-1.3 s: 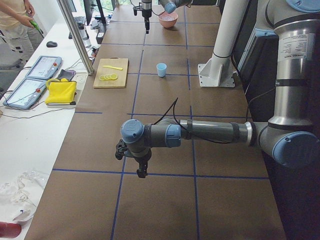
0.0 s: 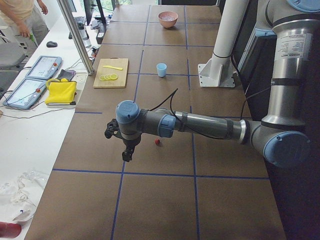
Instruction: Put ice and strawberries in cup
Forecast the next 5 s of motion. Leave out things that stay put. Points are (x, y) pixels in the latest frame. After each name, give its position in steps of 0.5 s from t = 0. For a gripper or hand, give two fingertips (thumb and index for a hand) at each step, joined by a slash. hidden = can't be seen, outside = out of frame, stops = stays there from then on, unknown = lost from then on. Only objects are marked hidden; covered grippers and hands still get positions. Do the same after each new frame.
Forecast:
red strawberry: (158, 142) (158, 142) (158, 142) (158, 142) (158, 142) (158, 142) (158, 142) (158, 142) (157, 138) (152, 110) (152, 90)
left gripper: (126, 161)/(130, 160) (134, 157)/(137, 154) (142, 152)/(145, 149) (150, 147)/(152, 143) (153, 147)/(155, 143) (154, 146)/(157, 143) (155, 146)/(157, 143) (155, 145)/(157, 143) (155, 141)/(158, 139) (151, 113)/(153, 111) (151, 93)/(153, 91)
hand on the left: (30, 34)/(29, 37) (31, 32)/(29, 36) (32, 31)/(30, 35) (33, 30)/(30, 34) (32, 29)/(29, 33) stops

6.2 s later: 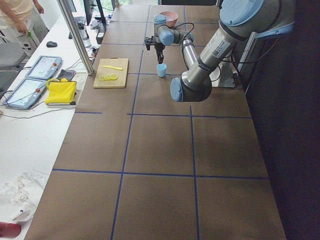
left gripper: (160, 64)/(162, 62) (160, 65)/(162, 63) (158, 72)/(158, 69) (147, 94)/(145, 91) (136, 116)/(132, 113) (140, 144)/(137, 141) (144, 171)/(143, 168) (145, 181)/(145, 178) stops
hand on the right: (39, 12)/(42, 14) (39, 12)/(41, 14) (38, 11)/(40, 14) (35, 10)/(38, 12) (33, 8)/(36, 11) (39, 9)/(42, 11) (46, 9)/(50, 11) outside outside outside outside

